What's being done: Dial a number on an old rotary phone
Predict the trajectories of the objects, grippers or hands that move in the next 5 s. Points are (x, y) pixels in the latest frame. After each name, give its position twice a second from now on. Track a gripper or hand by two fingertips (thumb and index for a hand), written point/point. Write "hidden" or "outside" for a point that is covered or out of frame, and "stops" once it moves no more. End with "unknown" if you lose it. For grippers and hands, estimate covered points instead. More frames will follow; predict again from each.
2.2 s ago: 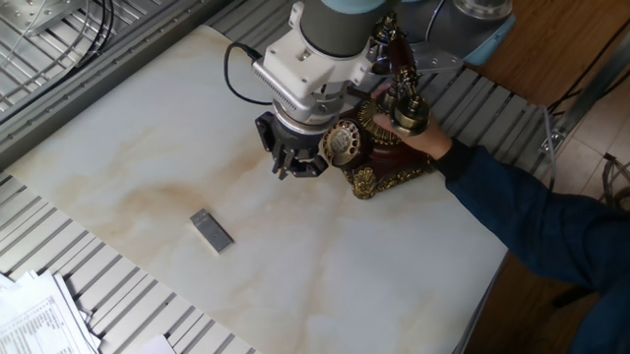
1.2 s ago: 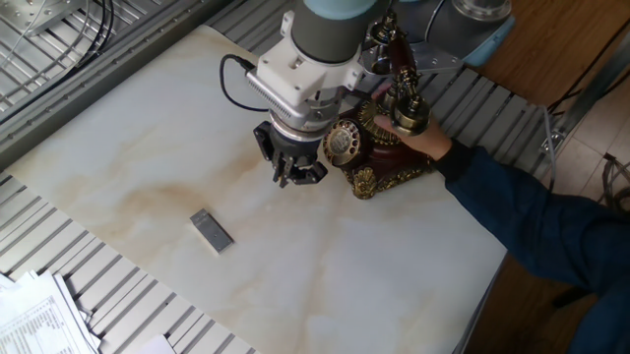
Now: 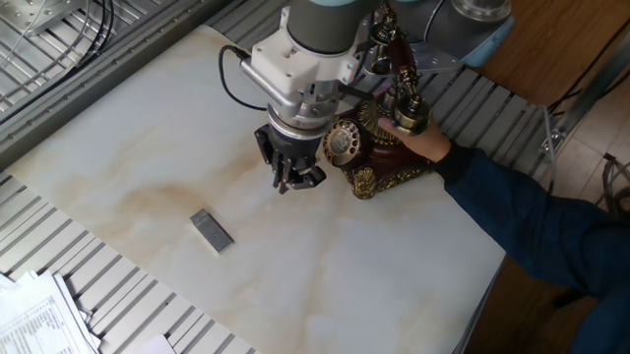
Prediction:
thin wooden stick: (292, 180) (282, 182) (265, 184) (267, 186) (264, 188) (259, 191) stops
human hand: (378, 121)/(380, 97) (365, 160)/(355, 151) (288, 166)/(285, 151) (285, 170)/(281, 161) (286, 172)/(282, 162) (286, 176)/(281, 166) stops
gripper: (283, 188)/(283, 188) (271, 189)/(270, 188) (256, 193)/(255, 193) (257, 199)/(252, 194) (268, 203)/(252, 190) (268, 202)/(254, 191) (265, 203)/(251, 191) (260, 205)/(247, 194) (267, 203)/(255, 192) stops

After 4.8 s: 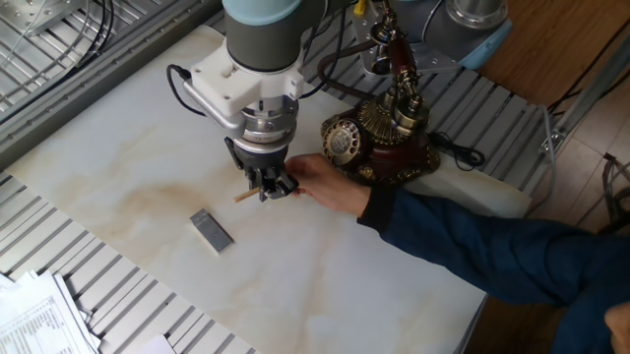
thin wooden stick: (259, 190) (258, 190) (256, 190) (256, 190) (257, 188) (264, 178) (282, 170) (290, 167) (291, 164) (292, 160) (293, 157)
human hand: (283, 175)/(279, 166) (282, 176)/(277, 168) (279, 178)/(274, 171) (277, 177)/(273, 169) (311, 157)/(306, 142) (439, 71)/(426, 36) (402, 25)/(390, 12) (385, 6)/(375, 1) (390, 7)/(375, 1) (390, 66)/(377, 48) (385, 122)/(378, 96)
gripper: (267, 199)/(256, 188) (265, 199)/(255, 189) (259, 200)/(251, 191) (253, 196)/(252, 195) (255, 194)/(254, 193) (258, 187)/(258, 186) (283, 176)/(283, 175) (290, 174)/(290, 174) (290, 171)/(290, 170) (291, 164)/(290, 164) (293, 164)/(292, 163)

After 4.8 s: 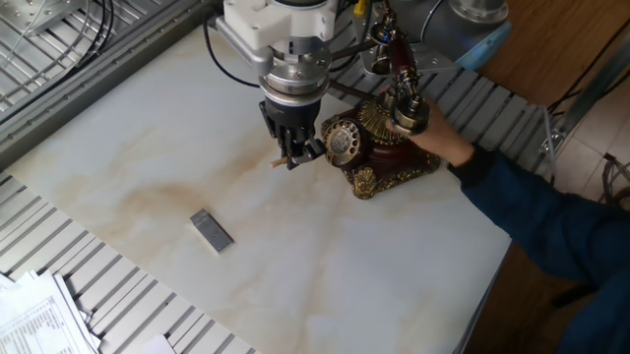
thin wooden stick: (293, 157) (294, 155) (301, 148) (312, 143) (313, 142) (315, 142) (317, 142) (319, 141) (321, 140) (325, 139) (328, 140)
human hand: (387, 124)/(380, 95) (383, 121)/(375, 97) (378, 120)/(370, 98) (378, 121)/(371, 98) (378, 123)/(373, 100) (377, 124)/(372, 102) (376, 125)/(371, 104) stops
gripper: (292, 163)/(291, 163) (292, 162)/(291, 162) (300, 154)/(299, 153) (310, 149)/(309, 149) (311, 148)/(311, 148) (311, 148)/(310, 148) (313, 150)/(312, 149) (317, 148)/(317, 147) (320, 146)/(319, 145) (323, 145)/(323, 144) (325, 147)/(325, 146)

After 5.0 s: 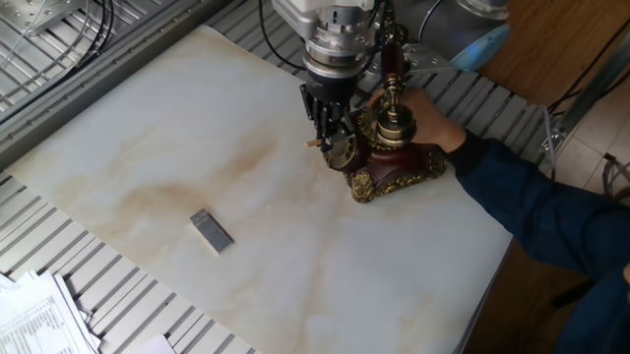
thin wooden stick: (328, 140) (329, 148) (326, 154) (322, 163) (315, 170) (314, 156) (320, 144) (323, 142) (323, 144) stops
gripper: (325, 147)/(325, 146) (326, 154)/(326, 153) (327, 162)/(326, 162) (320, 171)/(320, 170) (312, 178)/(311, 178) (310, 163)/(310, 162) (318, 148)/(318, 147) (322, 148)/(321, 147) (322, 150)/(321, 150) stops

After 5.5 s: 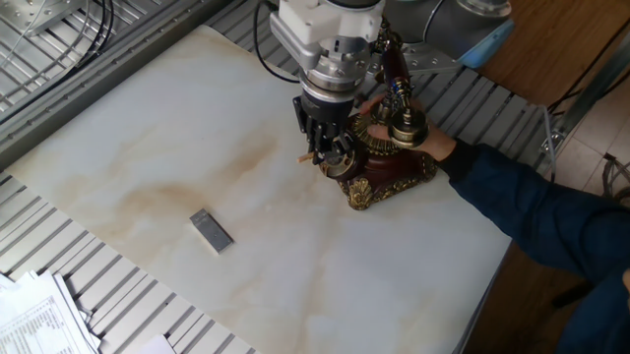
thin wooden stick: (320, 152) (320, 152) (319, 152) (318, 151) (318, 153) (320, 156) (322, 160) (324, 165) (323, 170) (322, 174) (321, 175)
gripper: (317, 159)/(317, 158) (319, 159)/(319, 159) (316, 156)/(316, 155) (317, 156)/(317, 156) (316, 159)/(316, 159) (321, 161)/(321, 160) (323, 164)/(322, 163) (322, 171)/(322, 171) (323, 178)/(322, 177) stops

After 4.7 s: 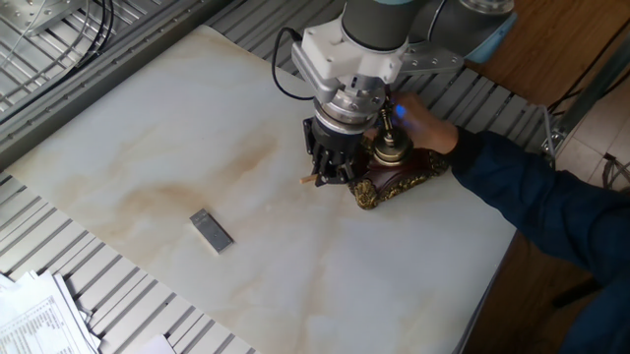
thin wooden stick: (321, 175) (321, 175) (321, 175) (321, 175) (322, 175) (322, 174) (323, 174) (324, 175) (321, 178) (314, 183) (309, 187)
gripper: (321, 182)/(320, 181) (320, 182)/(319, 181) (320, 182)/(320, 181) (320, 181)/(320, 181) (321, 181)/(320, 180) (323, 180)/(323, 180) (323, 178)/(322, 178) (323, 179)/(322, 178) (322, 184)/(322, 183) (314, 189)/(314, 188) (306, 194)/(305, 193)

